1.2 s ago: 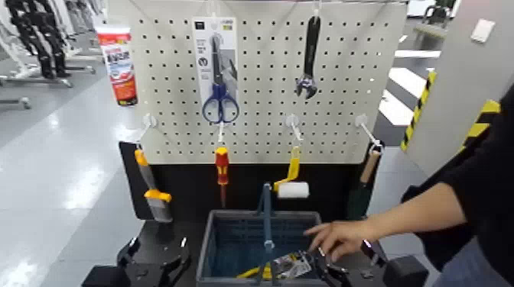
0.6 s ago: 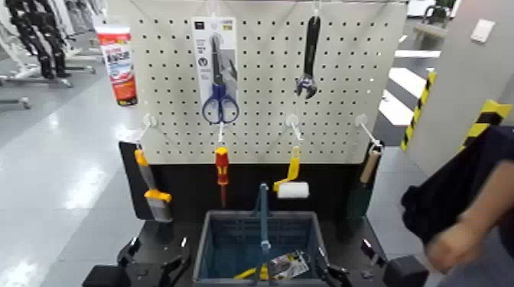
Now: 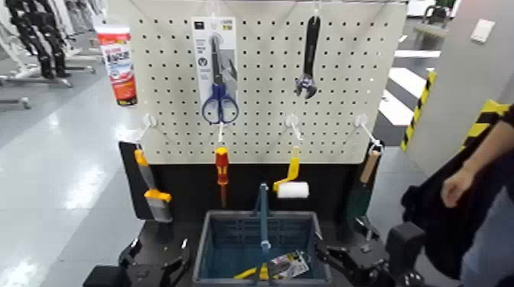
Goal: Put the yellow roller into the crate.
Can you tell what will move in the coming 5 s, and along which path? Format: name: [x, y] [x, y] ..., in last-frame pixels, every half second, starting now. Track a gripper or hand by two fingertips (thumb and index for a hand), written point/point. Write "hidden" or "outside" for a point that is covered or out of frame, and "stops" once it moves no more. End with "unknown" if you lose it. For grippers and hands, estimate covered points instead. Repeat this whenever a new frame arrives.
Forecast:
yellow paint roller: [292, 176] [292, 176] [292, 176] [292, 176] [292, 176] [292, 176] [293, 178] [295, 180] [296, 179] [297, 179] [302, 189]
person's hand: [444, 193]/[447, 205] [470, 181]/[474, 194] [496, 195]/[500, 208] outside outside outside outside outside outside outside outside
robot's right gripper: [316, 240]/[356, 225] [313, 220]/[347, 200] [306, 206]/[338, 185] [297, 198]/[325, 176] [289, 190]/[315, 167] [285, 183]/[304, 165] [288, 171]/[292, 167] [291, 169]/[291, 168] [291, 167]/[292, 167] [293, 166]/[294, 166] [298, 171]/[299, 170]

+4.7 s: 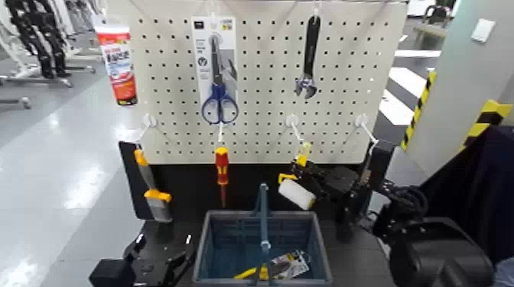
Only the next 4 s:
yellow paint roller: [298, 180] [304, 195] [300, 221] [288, 233] [284, 244] [276, 270] [275, 277] stops
robot's right gripper: [294, 166]/[295, 166] [302, 180]/[303, 180] [299, 205]/[299, 205] [285, 217]/[286, 217] [278, 224]/[281, 222] [281, 230]/[298, 217] [292, 230]/[318, 211] [314, 226]/[353, 212] [322, 243]/[367, 230]

